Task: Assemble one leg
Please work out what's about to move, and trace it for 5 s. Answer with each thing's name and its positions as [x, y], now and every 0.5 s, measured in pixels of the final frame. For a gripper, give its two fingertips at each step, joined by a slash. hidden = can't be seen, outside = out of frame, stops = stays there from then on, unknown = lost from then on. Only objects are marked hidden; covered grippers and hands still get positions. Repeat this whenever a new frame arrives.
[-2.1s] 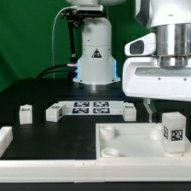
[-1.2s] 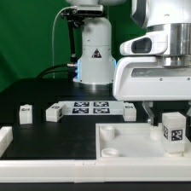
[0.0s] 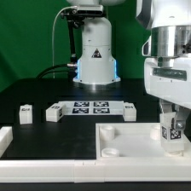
gripper: [169, 124]/[177, 127] [168, 122]/[180, 129] [161, 123]/outside [157, 126]/outside [162, 127]/[188, 127] [166, 126]/[183, 128] [167, 125]/[177, 129] [169, 125]/[176, 129] [162, 124]/outside [158, 125]/outside [165, 126]/[187, 127]

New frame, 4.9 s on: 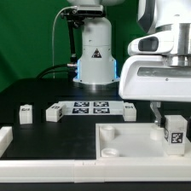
white table leg with tags: [175, 135] [175, 135] [173, 135] [172, 134] [170, 134] [170, 134] [171, 134] [172, 134] [172, 134] stops
gripper: [161, 126]/[189, 128] [167, 127]/[184, 128] [164, 125]/[179, 128] [167, 124]/[176, 127] [160, 123]/[186, 130] [157, 123]/outside [157, 121]/outside [165, 122]/[186, 124] [167, 122]/[184, 124] [162, 122]/[178, 125] [164, 122]/[172, 125]

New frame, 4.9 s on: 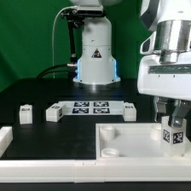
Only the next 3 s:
gripper: [164, 122]/[173, 125] [164, 121]/[172, 125] [164, 122]/[189, 126] [159, 121]/outside [159, 121]/outside [166, 122]/[184, 125] [160, 122]/[177, 125]

